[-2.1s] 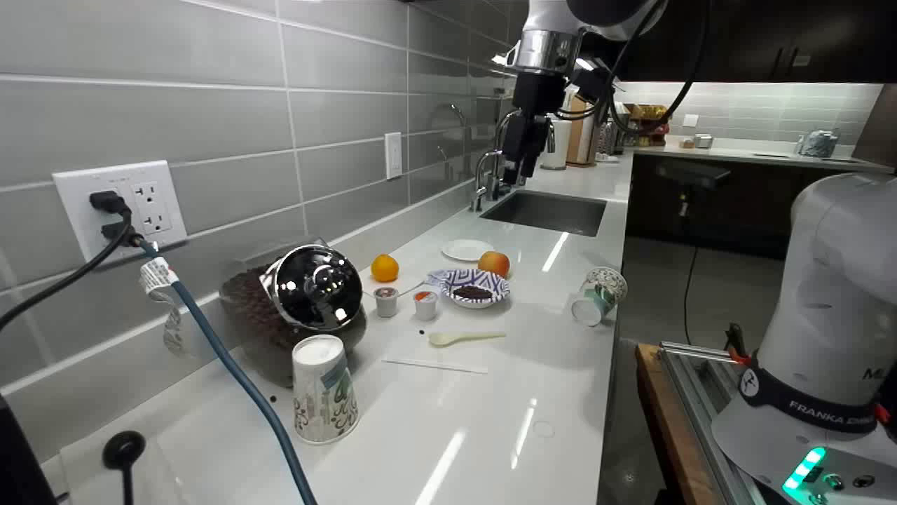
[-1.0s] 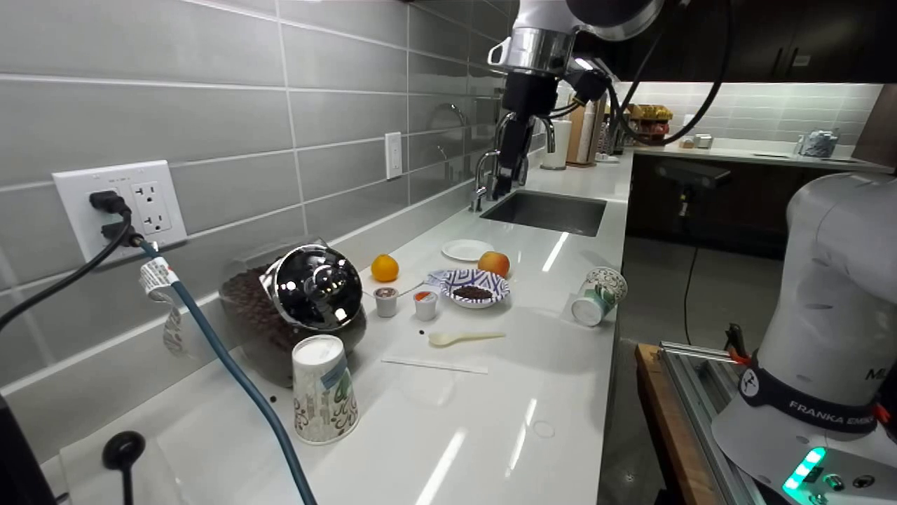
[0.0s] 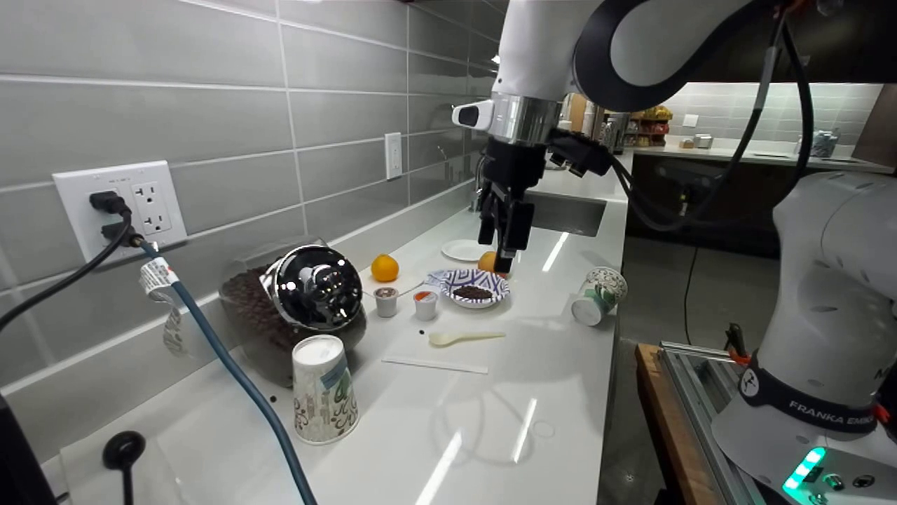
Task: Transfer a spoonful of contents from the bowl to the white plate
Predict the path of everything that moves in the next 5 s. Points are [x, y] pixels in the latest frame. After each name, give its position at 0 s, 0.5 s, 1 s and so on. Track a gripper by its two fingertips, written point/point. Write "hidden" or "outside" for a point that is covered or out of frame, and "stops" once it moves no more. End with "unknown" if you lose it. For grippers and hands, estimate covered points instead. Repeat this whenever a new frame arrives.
gripper: [485, 243]/[499, 270] [485, 276]/[502, 303] [485, 299]/[504, 328] [485, 304]/[504, 333] [484, 310]/[498, 339] [480, 319]/[488, 338] [468, 320]/[475, 336] [464, 321]/[471, 335] [465, 323]/[470, 335] [463, 327]/[469, 340] [463, 335]/[465, 339]

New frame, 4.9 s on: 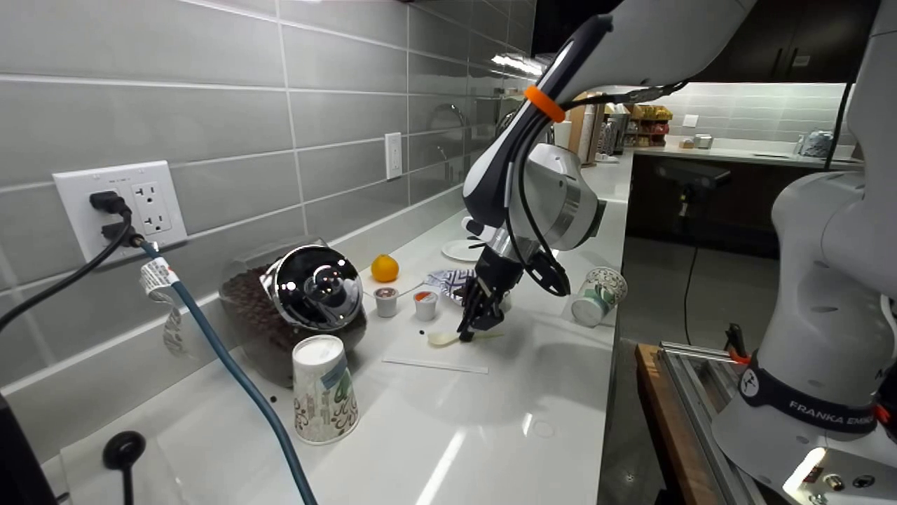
cream plastic spoon: [460, 337] [464, 337] [472, 329] [474, 300] [492, 241] [507, 228] [510, 243] [521, 255] [521, 261] [510, 266] [498, 271]
gripper: [463, 335]/[465, 339] [466, 335]/[468, 339] [474, 327]/[477, 332] [474, 297]/[477, 301] [486, 239]/[489, 243] [506, 228]/[509, 232] [511, 242]/[513, 245] [520, 255]/[522, 259] [521, 261]/[524, 265] [508, 264]/[510, 268] [496, 270]/[499, 273]

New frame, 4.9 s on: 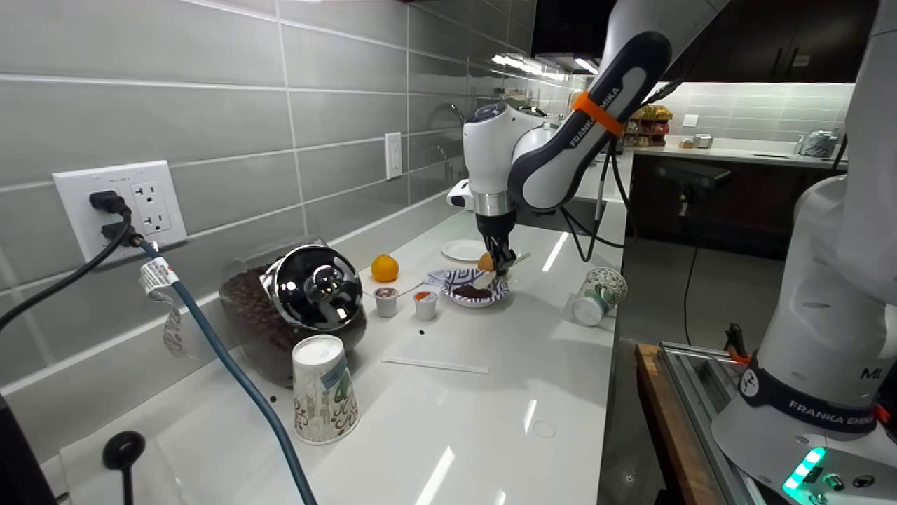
cream plastic spoon: [499, 271] [491, 275] [485, 279] [479, 281] [474, 282] [471, 285] [469, 287] [468, 289] [464, 287] [462, 270] [474, 247]
spoonful of coffee beans: [468, 292] [468, 292] [464, 293] [458, 294] [453, 295] [448, 295] [446, 295] [444, 294] [442, 291] [438, 269] [451, 246]
gripper: [498, 269]/[500, 273] [490, 274]/[493, 278] [484, 276]/[486, 280] [479, 278]/[482, 282] [472, 280]/[474, 284] [467, 284]/[469, 288] [463, 289]/[465, 293] [465, 290]/[466, 293] [462, 285]/[463, 288] [462, 268]/[463, 271] [474, 247]/[476, 250]

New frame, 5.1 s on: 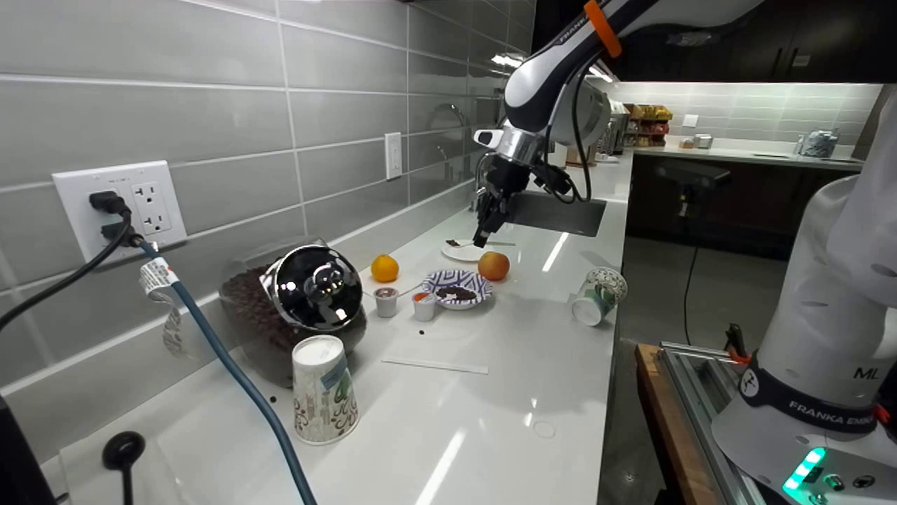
cream plastic spoon: [476, 244] [501, 227] [505, 226] [506, 227] [507, 227] [503, 228] [498, 229] [494, 227] [492, 226] stops
spoonful of coffee beans: [453, 243] [476, 226] [481, 224] [484, 223] [486, 223] [484, 225] [481, 227] [477, 226] [473, 232] [469, 247] [467, 251]
gripper: [478, 244]/[479, 246] [501, 226]/[502, 228] [512, 222]/[512, 224] [511, 223]/[510, 225] [508, 225]/[507, 227] [505, 226]/[503, 228] [498, 226]/[497, 229] [495, 223]/[494, 226] stops

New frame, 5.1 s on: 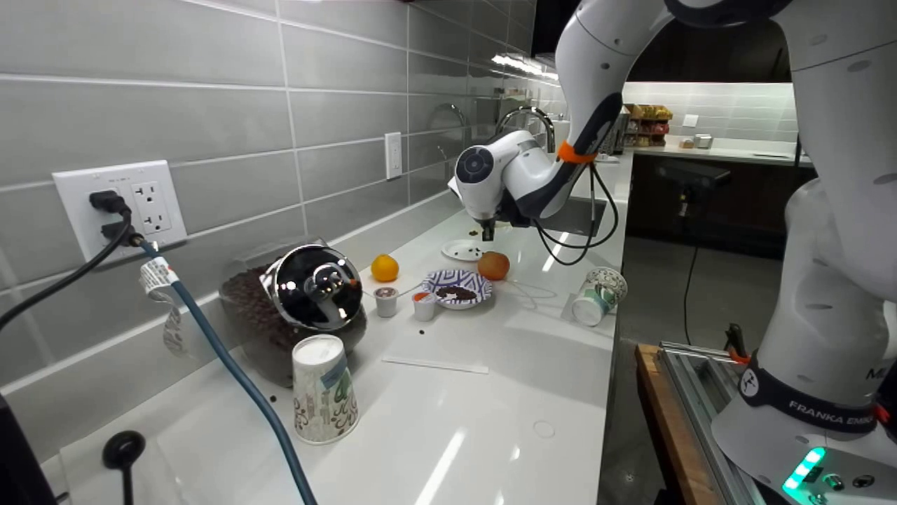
cream plastic spoon: [489, 233] [492, 203] [488, 222] [483, 244] [482, 272] [487, 302] [483, 319] [474, 327] [470, 334] stops
gripper: [489, 224]/[489, 229] [491, 199]/[490, 203] [491, 217]/[490, 221] [482, 242]/[482, 246] [476, 270]/[479, 273] [487, 304]/[491, 307] [480, 321]/[484, 324] [473, 326]/[476, 329] [467, 328]/[476, 336] [464, 306]/[482, 326] [481, 272]/[495, 291]

